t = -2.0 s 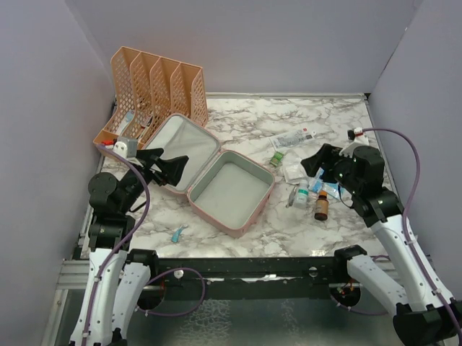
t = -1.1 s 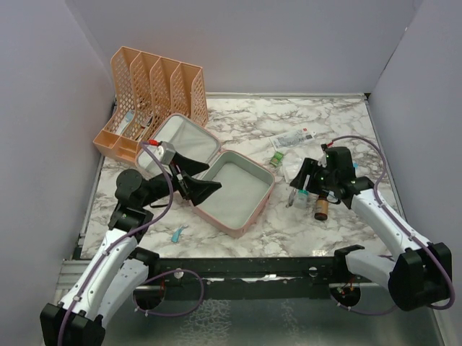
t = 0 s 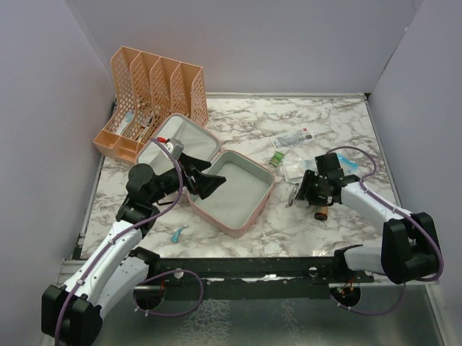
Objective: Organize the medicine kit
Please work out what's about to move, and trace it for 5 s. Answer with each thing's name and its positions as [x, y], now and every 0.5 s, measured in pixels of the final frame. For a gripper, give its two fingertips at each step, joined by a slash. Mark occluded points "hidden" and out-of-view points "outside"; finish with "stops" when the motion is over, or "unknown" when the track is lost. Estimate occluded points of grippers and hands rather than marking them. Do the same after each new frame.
white bottle with green label: [302, 195] [302, 195] [300, 176] [277, 162] [244, 165] [246, 169] hidden hidden hidden hidden [265, 177]
robot's left gripper: [212, 163]/[225, 177] [207, 163]/[222, 175] [200, 153]/[219, 162] [199, 150]/[219, 156] [185, 137]/[208, 145] [170, 137]/[196, 144] [165, 139]/[191, 144] [166, 141]/[192, 145] stops
robot's right gripper: [298, 198]/[308, 201] [297, 197]/[307, 201] [295, 187]/[305, 189] [271, 173]/[278, 171] [243, 180]/[250, 174] [249, 180]/[256, 173] [255, 185]/[262, 177] [262, 188]/[270, 179] [263, 185]/[270, 177] [266, 182]/[274, 174] [267, 172]/[279, 165]

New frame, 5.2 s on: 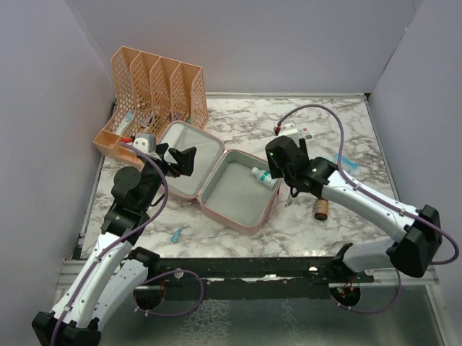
brown bottle with orange cap: [321, 206] [321, 206] [321, 206] [317, 204] [311, 197] [287, 171] [257, 161] [245, 177] hidden hidden hidden
robot's left gripper: [169, 143]/[195, 147] [178, 144]/[203, 150] [181, 144]/[205, 151] stops
robot's right gripper: [277, 165]/[296, 161] [317, 176]/[338, 186] [314, 198]/[330, 208] [311, 202]/[324, 210] [310, 199]/[319, 205] [282, 170]/[291, 171] [251, 167]/[258, 162] [247, 186]/[254, 180] [252, 194]/[259, 187] [256, 194]/[264, 185] [259, 191]/[268, 183]

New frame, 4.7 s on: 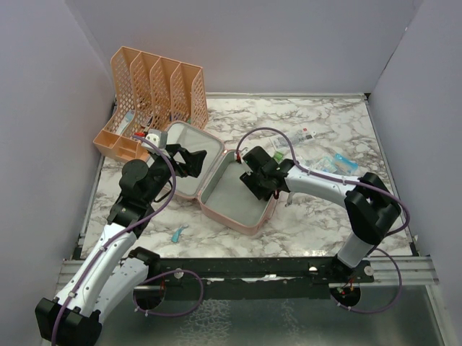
small blue and white packet: hidden hidden hidden [316, 181] [316, 181] [316, 181] [316, 181] [316, 177] [300, 168] [272, 174] [249, 183]
robot's left gripper: [182, 144]/[206, 151] [182, 144]/[206, 151] [182, 144]/[206, 151] [185, 146]/[208, 152] [190, 146]/[212, 154] [191, 147]/[213, 154] [191, 147]/[213, 154] [198, 149]/[218, 156] [213, 157]/[229, 161] [211, 156]/[226, 160] [207, 166]/[224, 168]
robot's right gripper: [256, 193]/[265, 184] [260, 190]/[269, 183] [257, 174]/[270, 168] [304, 162]/[321, 166] [329, 175]/[342, 184] [328, 172]/[338, 182] [320, 177]/[326, 182] [321, 176]/[321, 176] [306, 165]/[307, 165] [268, 174]/[269, 174] [249, 181]/[249, 181]

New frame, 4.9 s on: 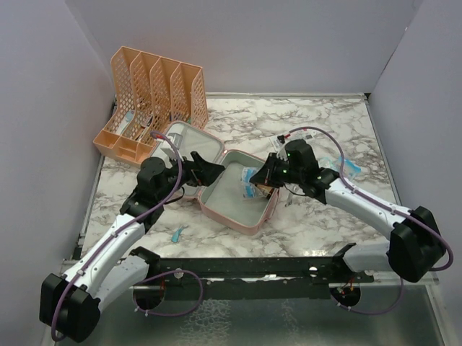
small blue and white packet: [250, 182] [241, 184] [244, 197] [246, 209] stops
robot's left gripper: [207, 165]/[224, 167] [200, 167]/[218, 167] [196, 167]/[215, 167] [195, 167]/[215, 167] [195, 167]/[215, 167] [198, 168]/[217, 169] [205, 172]/[223, 174] [204, 171]/[222, 175] [193, 159]/[214, 164] stops
robot's right gripper: [251, 180]/[251, 180] [239, 179]/[240, 179] [244, 196]/[245, 196] [246, 207]/[247, 207] [248, 198]/[249, 198] [250, 200]/[251, 200] [256, 196]/[264, 201] [265, 175]/[277, 179] [315, 155]/[328, 162] [319, 168]/[330, 175] [322, 173]/[327, 176]

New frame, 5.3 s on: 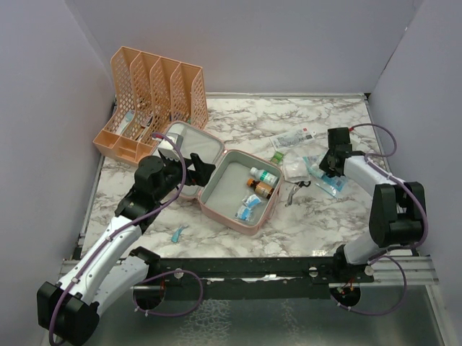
clear teal-patterned packet: [318, 167] [316, 157] [279, 167] [250, 180] [244, 183] [244, 189] [252, 203] [251, 210] stops
robot's left gripper: [194, 160]/[215, 165] [197, 162]/[217, 167] [217, 166]/[232, 166] [228, 172]/[240, 169] [234, 177]/[238, 175] [237, 177]/[237, 177] [252, 196]/[252, 196] [252, 207]/[252, 207] [242, 199]/[251, 202] [236, 199]/[246, 202] [214, 161]/[227, 166]
robot's right gripper: [326, 169]/[327, 170] [322, 159]/[323, 160] [289, 165]/[290, 165] [254, 184]/[255, 184] [249, 187]/[249, 187] [255, 184]/[262, 185] [273, 183]/[282, 185] [277, 183]/[286, 185] [277, 183]/[286, 185] [282, 176]/[290, 179] [308, 162]/[317, 166]

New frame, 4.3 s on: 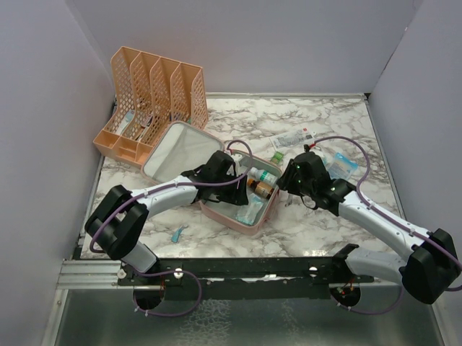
white gauze packet: [295, 168] [295, 168] [295, 168] [295, 168] [282, 166] [269, 164] [255, 172] [251, 189] [247, 205] stops
robot's left gripper: [238, 200]/[248, 203] [227, 178]/[238, 183] [198, 155]/[215, 161] [196, 156]/[214, 162] [197, 157]/[215, 162] [207, 161]/[225, 168] [210, 163]/[231, 170] [214, 170]/[234, 172] [215, 173]/[234, 176] [220, 180]/[238, 184] [230, 195]/[243, 198]
robot's right gripper: [278, 182]/[286, 184] [297, 165]/[306, 167] [299, 168]/[308, 173] [297, 172]/[303, 176] [301, 169]/[302, 170] [293, 155]/[294, 155] [260, 175]/[261, 174] [255, 196]/[256, 195] [256, 206]/[257, 206] stops

